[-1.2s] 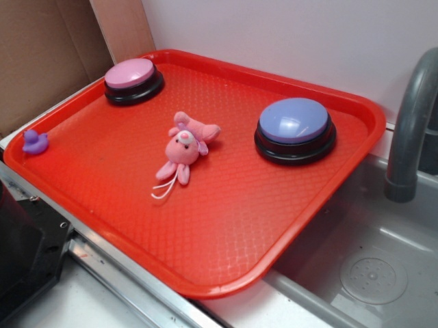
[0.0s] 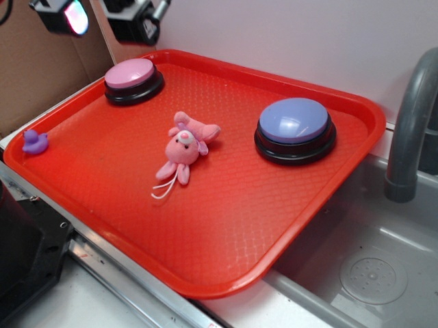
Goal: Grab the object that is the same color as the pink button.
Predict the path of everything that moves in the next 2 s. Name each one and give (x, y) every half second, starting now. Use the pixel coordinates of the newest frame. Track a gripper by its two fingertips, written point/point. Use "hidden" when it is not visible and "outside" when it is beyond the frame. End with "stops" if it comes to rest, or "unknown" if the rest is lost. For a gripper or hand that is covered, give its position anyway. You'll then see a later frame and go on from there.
pink plush bunny: (186, 145) (186, 145) (186, 145) (186, 145) (175, 140)
robot's right gripper: (87, 43)/(143, 49) (130, 92)/(179, 98) (156, 127)/(201, 134) (164, 151)/(206, 159) (174, 142)/(205, 146)

